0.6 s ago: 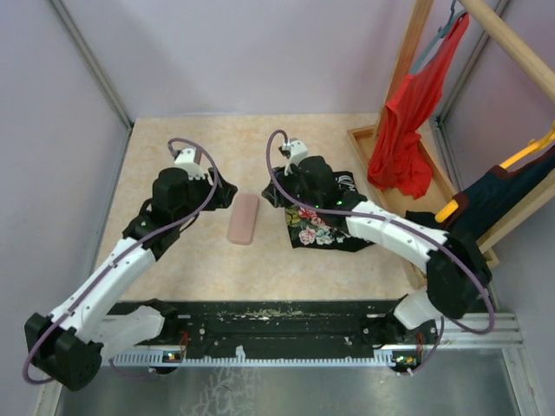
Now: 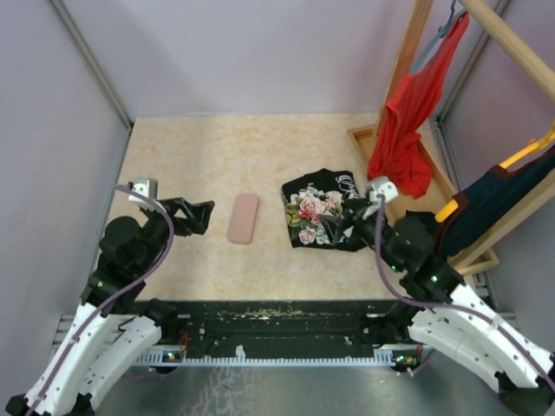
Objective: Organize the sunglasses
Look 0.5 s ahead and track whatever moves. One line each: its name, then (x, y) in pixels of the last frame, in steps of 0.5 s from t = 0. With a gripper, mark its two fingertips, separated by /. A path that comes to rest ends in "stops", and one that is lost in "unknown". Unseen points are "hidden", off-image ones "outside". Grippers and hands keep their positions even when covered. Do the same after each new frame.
robot's left gripper: (185, 199)/(212, 201) (179, 228)/(202, 223)
robot's right gripper: (319, 213)/(343, 199) (347, 231)/(373, 222)

